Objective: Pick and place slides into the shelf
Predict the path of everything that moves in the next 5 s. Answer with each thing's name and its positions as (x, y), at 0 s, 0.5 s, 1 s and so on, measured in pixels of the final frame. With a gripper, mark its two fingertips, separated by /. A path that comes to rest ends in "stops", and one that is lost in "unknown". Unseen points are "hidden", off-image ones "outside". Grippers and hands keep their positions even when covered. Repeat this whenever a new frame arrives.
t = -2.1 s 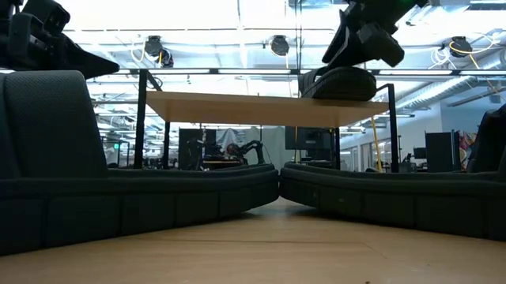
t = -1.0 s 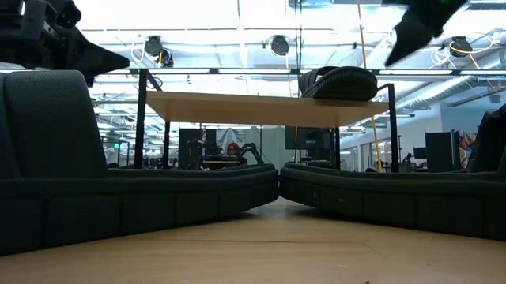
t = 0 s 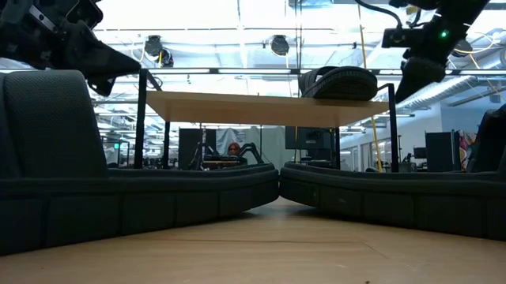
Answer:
robot's left gripper: (140, 64)/(138, 63) (150, 89)/(149, 88) (147, 99)/(146, 98) (153, 105)/(153, 104) (153, 111)/(153, 110) (143, 79)/(141, 77) (135, 58)/(133, 57) (132, 28)/(131, 28) (126, 38)/(125, 38) (126, 59)/(126, 59) (130, 42)/(130, 42)
robot's right gripper: (395, 107)/(395, 107) (389, 110)/(389, 110) (386, 110)/(386, 110) (382, 110)/(382, 110) (386, 122)/(386, 122) (388, 98)/(388, 98) outside outside (414, 30)/(414, 30) (422, 37)/(422, 37) (420, 26)/(420, 26)

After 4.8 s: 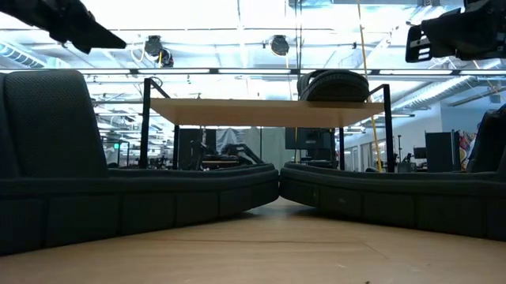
robot's left gripper: (127, 45)/(126, 45) (127, 84)/(127, 84) (115, 112)/(114, 111) (100, 89)/(89, 78) (91, 99)/(80, 83) (84, 95)/(70, 91) (67, 102)/(37, 113) (63, 111)/(32, 128) (59, 110)/(23, 127) (55, 127)/(13, 151) (58, 134)/(14, 161)

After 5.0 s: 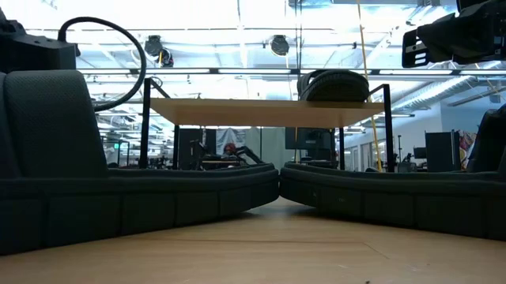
black slide sandal: hidden hidden hidden hidden hidden hidden (70, 126) (81, 116) (92, 105) (97, 103) (102, 102)
robot's left gripper: (58, 134)/(14, 160) (61, 142)/(20, 171) (74, 135)/(42, 166) (87, 146)/(63, 182) (79, 161)/(72, 172) (63, 147)/(63, 148) (79, 114)/(79, 114) (100, 102)/(100, 102) (115, 97)/(115, 97) (112, 92)/(112, 92) (117, 94)/(117, 94)

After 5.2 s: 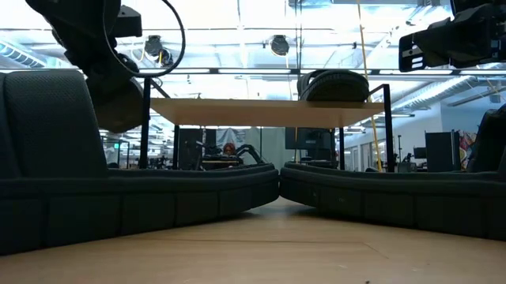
black slide sandal: (104, 101) (79, 103) (54, 77) (41, 63) (132, 28) (206, 15) (223, 30) (227, 52) (229, 69) (232, 77) (234, 81)
robot's left gripper: (119, 94)/(119, 94) (97, 98)/(97, 98) (76, 68)/(76, 69) (46, 43)/(46, 43) outside outside (228, 22)/(228, 22) (230, 45)/(230, 45) (237, 60)/(237, 60) (240, 75)/(240, 75) (242, 84)/(242, 84)

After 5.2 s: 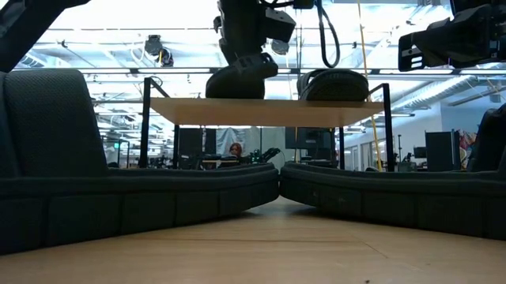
black slide sandal: (236, 83) (237, 85) (237, 86) (247, 82) stops
robot's left gripper: (243, 87)/(243, 87) (245, 91)/(245, 93) (242, 87)/(247, 98) (247, 75)/(251, 85) (248, 39)/(251, 42) outside outside outside outside (158, 2)/(158, 2) (137, 2)/(137, 2)
robot's right gripper: (411, 43)/(411, 43) (411, 43)/(411, 43) (411, 43)/(411, 43) (411, 43)/(411, 43) (411, 43)/(411, 43) (410, 36)/(410, 36) (408, 42)/(407, 42) (404, 22)/(404, 22) (402, 29)/(402, 29) (401, 16)/(401, 16) (386, 22)/(386, 22)

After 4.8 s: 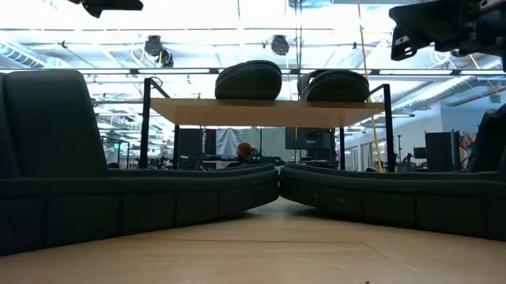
robot's left gripper: (142, 5)/(142, 5) (135, 29)/(135, 29) (124, 56)/(124, 56) (123, 64)/(122, 64) (128, 25)/(127, 24) stops
robot's right gripper: (389, 17)/(389, 17) (386, 27)/(386, 27) (384, 33)/(384, 33) (382, 43)/(382, 43) (381, 37)/(381, 37) (387, 39)/(387, 39) (400, 25)/(391, 24) (439, 12)/(421, 11) (443, 28)/(424, 19) outside outside

